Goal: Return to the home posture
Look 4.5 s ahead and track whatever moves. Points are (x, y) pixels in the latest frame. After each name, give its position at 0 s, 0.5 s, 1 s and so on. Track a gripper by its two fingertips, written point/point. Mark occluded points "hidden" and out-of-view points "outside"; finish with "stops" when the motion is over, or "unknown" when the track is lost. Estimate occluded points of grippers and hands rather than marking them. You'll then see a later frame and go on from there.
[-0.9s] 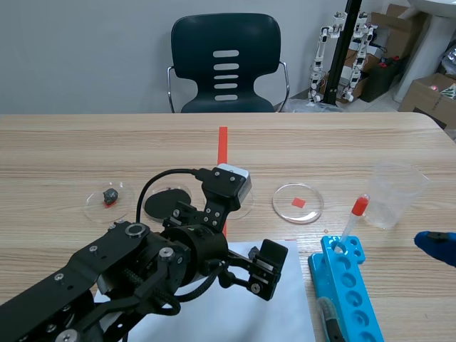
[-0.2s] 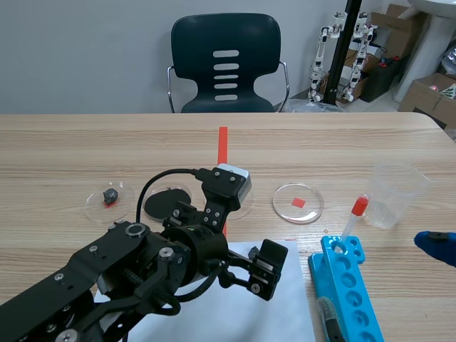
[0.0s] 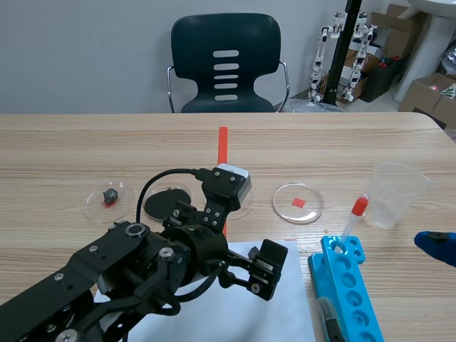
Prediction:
robot's left gripper: (221, 229)/(273, 250) (225, 227)/(275, 251) (178, 179)/(234, 213) (69, 191)/(127, 234) (44, 221)/(106, 287) stops

